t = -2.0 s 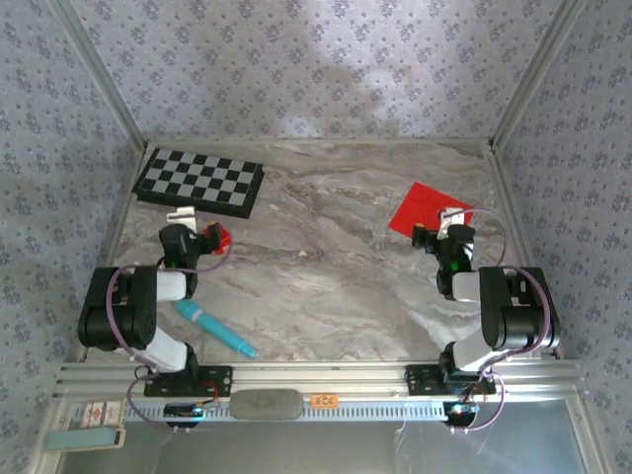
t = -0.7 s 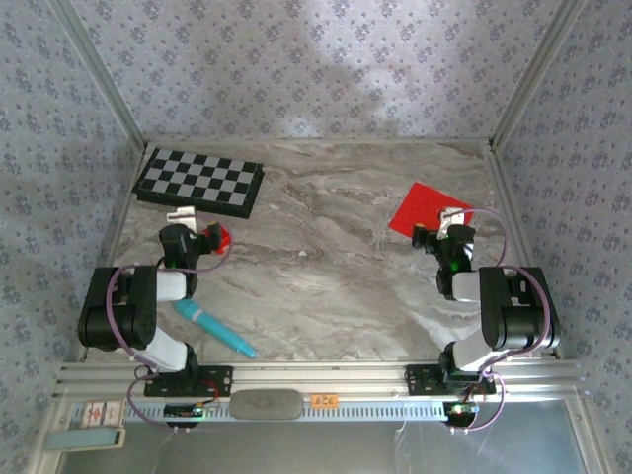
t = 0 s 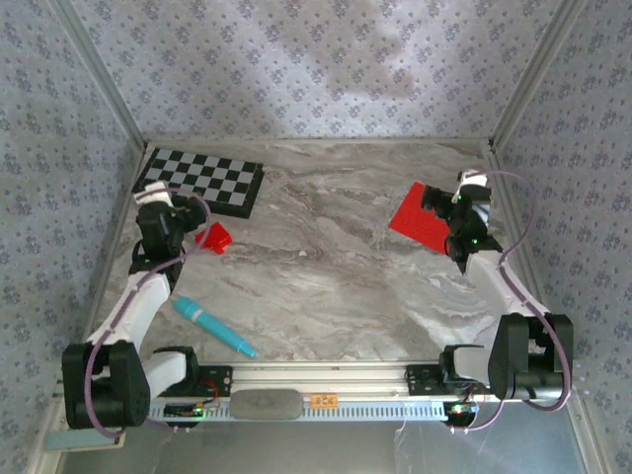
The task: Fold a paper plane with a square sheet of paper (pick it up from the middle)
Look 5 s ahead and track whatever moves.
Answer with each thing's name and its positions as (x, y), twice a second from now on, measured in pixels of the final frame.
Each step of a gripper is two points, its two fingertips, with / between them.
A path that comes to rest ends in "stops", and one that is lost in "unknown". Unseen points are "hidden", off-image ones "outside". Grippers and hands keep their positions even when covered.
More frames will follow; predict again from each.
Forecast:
red square sheet of paper: (433, 218) (433, 218) (433, 218) (410, 226) (352, 245) (322, 257) (315, 261) stops
robot's left gripper: (158, 210)/(192, 197) (192, 216)/(221, 202) (241, 212)/(267, 203) (263, 218)/(289, 209) (257, 220)/(284, 208) (239, 220)/(267, 207) (266, 225)/(298, 220) (294, 250)/(325, 256) (298, 254)/(328, 261) (300, 256)/(327, 263) (304, 256)/(323, 261)
robot's right gripper: (433, 189)/(468, 198) (413, 201)/(439, 218) (412, 189)/(437, 207) (405, 198)/(430, 215) (334, 219)/(363, 231) (292, 236)/(318, 252) (364, 208)/(392, 221) (382, 207)/(411, 216) stops

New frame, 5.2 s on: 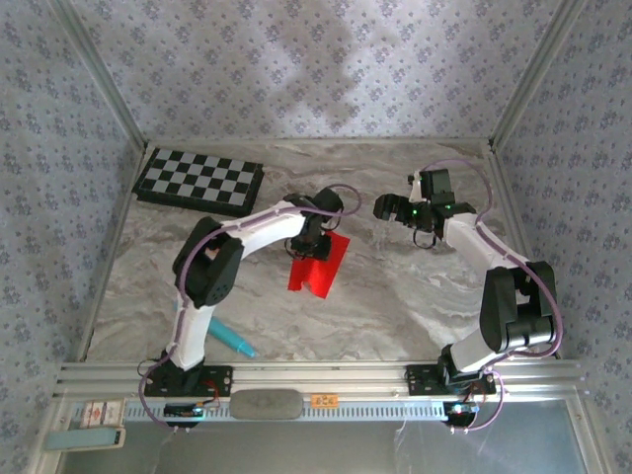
robot's left gripper: (310, 256)/(321, 258) (320, 239)/(327, 237) (313, 257)/(319, 254) (310, 260)/(315, 257) (297, 262)/(312, 255) (295, 263)/(313, 257) (294, 263)/(305, 260) stops
robot's right gripper: (379, 209)/(408, 217) (376, 210)/(398, 219) (340, 243)/(347, 246) (328, 257)/(330, 258) (328, 259)/(331, 260) (325, 257)/(329, 260) (334, 244)/(342, 248) (336, 246)/(344, 250) (330, 253)/(337, 256) (322, 257)/(328, 260) (321, 262)/(326, 264)

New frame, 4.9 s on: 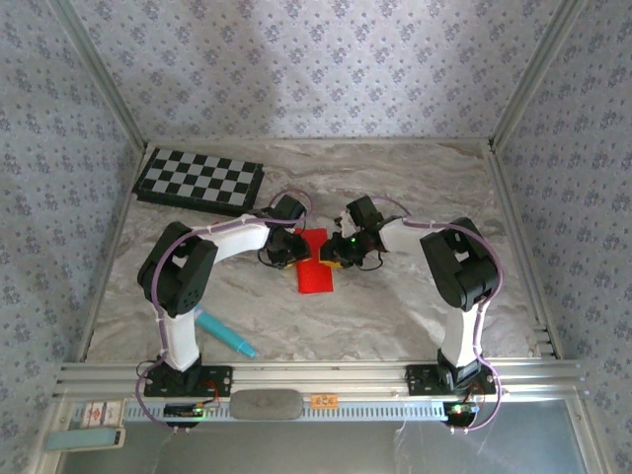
robot's left gripper: (294, 265)/(306, 260) (293, 262)/(306, 257) (303, 232)/(311, 229) (316, 256)/(319, 255) (307, 265)/(310, 264) (283, 258)/(286, 257) (306, 255)/(309, 254) (288, 249)/(291, 247) (302, 247)/(305, 246) (293, 242)/(295, 241) (280, 225)/(283, 224)
robot's right gripper: (320, 260)/(325, 262) (324, 265)/(328, 266) (326, 266)/(328, 267) stops

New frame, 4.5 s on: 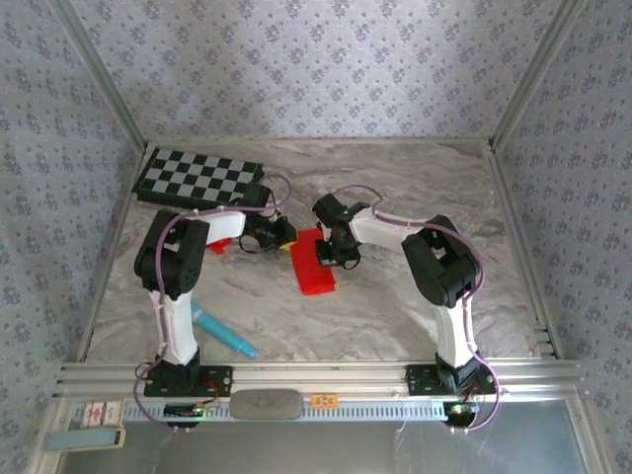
robot's left gripper: (293, 242)/(295, 241) (280, 225)/(283, 224) (293, 231)/(296, 230) (303, 252)/(305, 251) stops
robot's right gripper: (329, 269)/(331, 269) (329, 269)/(331, 269) (327, 265)/(330, 265) (332, 261)/(334, 260) (329, 248)/(332, 248) (327, 247)/(332, 247) (333, 251)/(344, 253) (334, 252)/(344, 255) (330, 247)/(341, 250) (330, 256)/(335, 258) (332, 258)/(334, 259)

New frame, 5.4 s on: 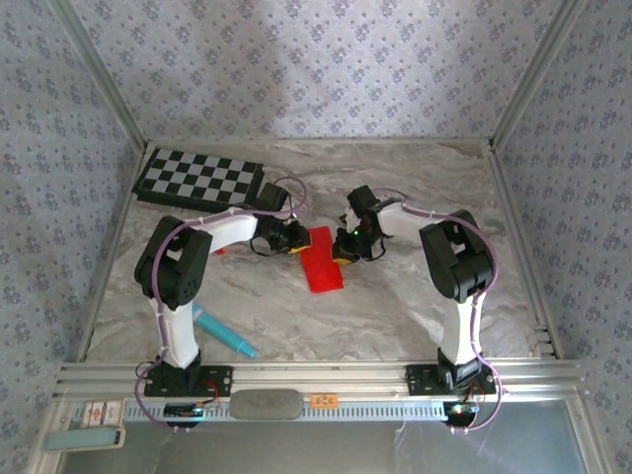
robot's left gripper: (304, 248)/(309, 246) (305, 247)/(310, 244) (306, 251)/(311, 247) (314, 261)/(318, 258) (311, 268)/(314, 266) (311, 269)/(314, 267) (311, 269)/(314, 267) (311, 268)/(315, 267) (314, 281)/(317, 279) (308, 285)/(311, 284) (316, 272)/(319, 271)

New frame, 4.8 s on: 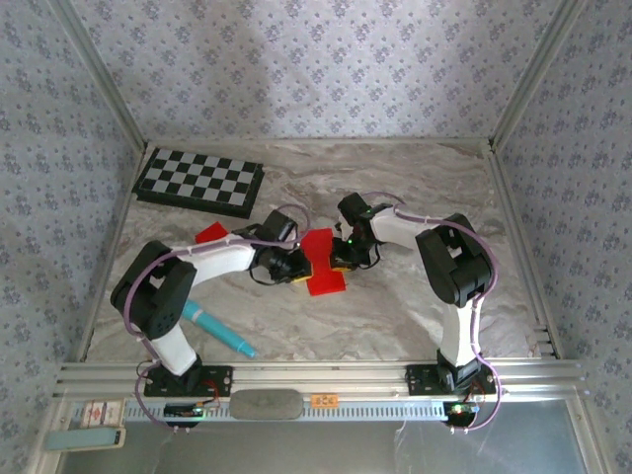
robot's left gripper: (307, 277)/(310, 276) (317, 288)/(319, 288) (306, 300)/(309, 299) (315, 267)/(317, 267) (305, 273)/(308, 272) (300, 261)/(303, 260) (315, 264)/(317, 262) (314, 263)/(316, 262) (312, 267)/(314, 265) (317, 274)/(319, 273) (313, 286)/(315, 285)
robot's right gripper: (335, 269)/(338, 270) (335, 269)/(338, 270) (335, 269)/(338, 270) (335, 269)/(338, 270) (335, 269)/(338, 269) (333, 267)/(336, 268) (345, 243)/(350, 245) (329, 262)/(334, 264) stops

